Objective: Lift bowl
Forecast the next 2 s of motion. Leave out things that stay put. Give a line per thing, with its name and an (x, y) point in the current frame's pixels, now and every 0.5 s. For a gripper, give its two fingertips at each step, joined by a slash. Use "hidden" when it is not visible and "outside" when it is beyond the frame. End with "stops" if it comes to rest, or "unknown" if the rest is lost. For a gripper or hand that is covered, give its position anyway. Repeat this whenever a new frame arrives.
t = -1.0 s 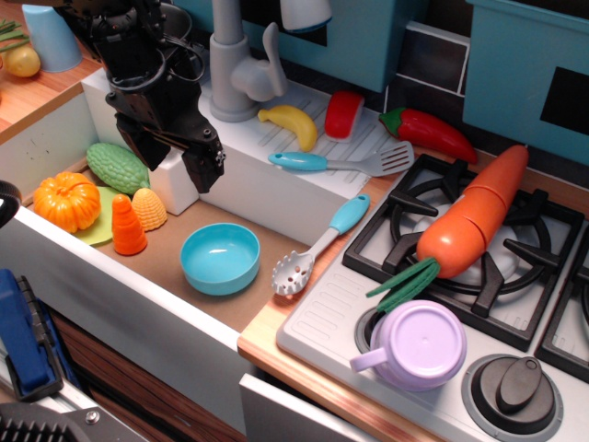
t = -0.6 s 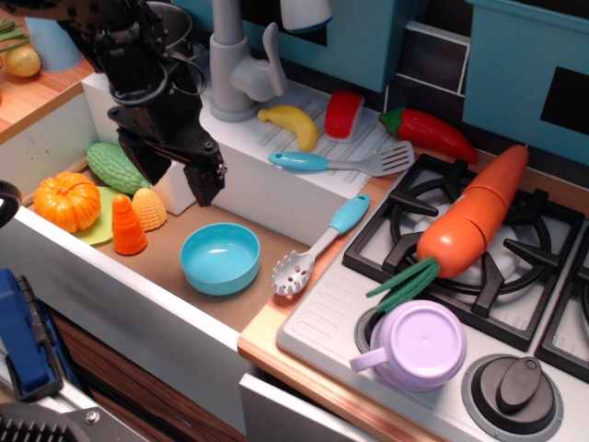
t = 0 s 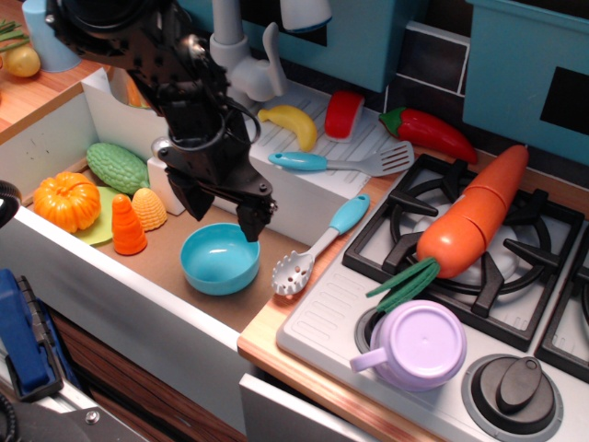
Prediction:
teal bowl: (220, 259) (220, 259) (220, 259) (210, 244) (194, 219)
black robot gripper: (199, 220)/(252, 241) (218, 250)/(271, 273) (230, 271)/(280, 289) (231, 262)/(259, 274) (221, 239)/(237, 249)

